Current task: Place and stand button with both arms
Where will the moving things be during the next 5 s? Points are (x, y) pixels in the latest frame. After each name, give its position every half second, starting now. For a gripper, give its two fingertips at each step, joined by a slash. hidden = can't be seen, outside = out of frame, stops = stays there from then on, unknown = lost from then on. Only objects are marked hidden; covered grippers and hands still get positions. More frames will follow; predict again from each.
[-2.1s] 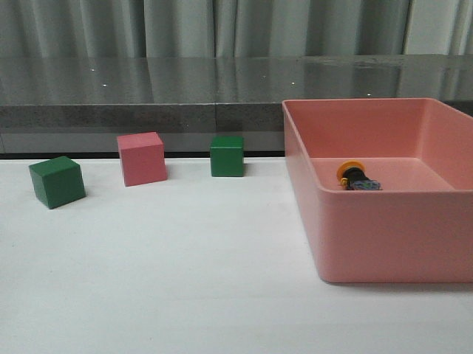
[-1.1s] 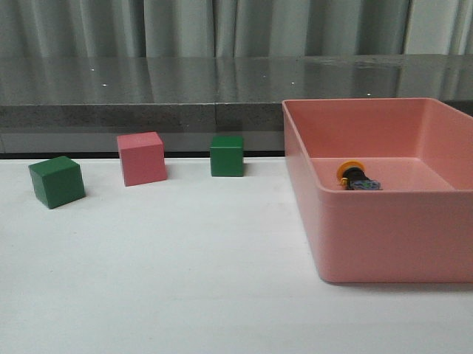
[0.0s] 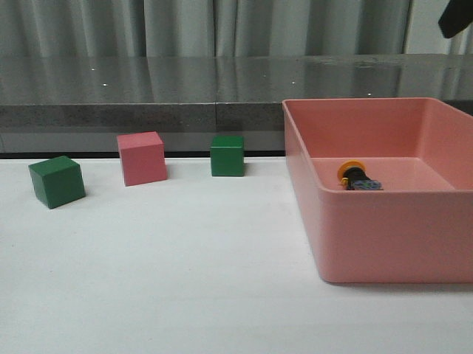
yellow-capped push button: (359, 179) (359, 179) (360, 174) (362, 166) (354, 134) (292, 53) (179, 164) (158, 224) (159, 228) stops
robot's right gripper: outside (412, 85)/(453, 89) (385, 144)/(423, 148) (381, 171)/(411, 174) (394, 106)/(422, 109) outside (204, 142)/(210, 124) (195, 215)/(199, 194) (191, 223)/(199, 189) (178, 118)/(195, 87) outside

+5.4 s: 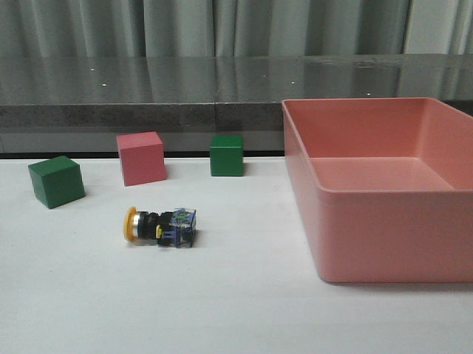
robot's left gripper: outside outside outside outside outside outside outside/(34, 65) (101, 127)/(113, 140) (130, 140)/(142, 152) (155, 182)/(162, 208) (156, 214)/(161, 244)

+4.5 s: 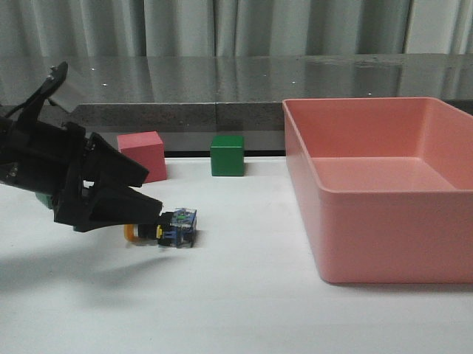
yellow-capped push button: (160, 227) (160, 227) (162, 226) (159, 212) (138, 147) (128, 79) (137, 126) (147, 173) (138, 200) (131, 205) (125, 197)
robot's left gripper: (155, 183)/(162, 208) (156, 214)/(161, 244) (161, 224)/(165, 253) (162, 231)/(164, 245) (127, 143)/(130, 157) (98, 65)/(94, 76) (107, 134)/(99, 148) (141, 166)/(131, 182) (128, 199)/(120, 217) (119, 188)/(111, 206) (120, 188)/(109, 205)

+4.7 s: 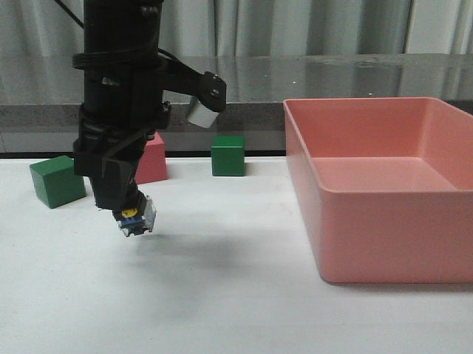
yellow-capped push button: (130, 203) (121, 193) (121, 199) (123, 208) (124, 216) stops
robot's left gripper: (119, 188)/(110, 205) (115, 181)/(100, 197) (115, 183)/(97, 197) (118, 202)/(99, 217) (118, 203)/(99, 217) (126, 192)/(84, 225) (118, 178)/(72, 211) (41, 94)/(23, 119) outside outside outside

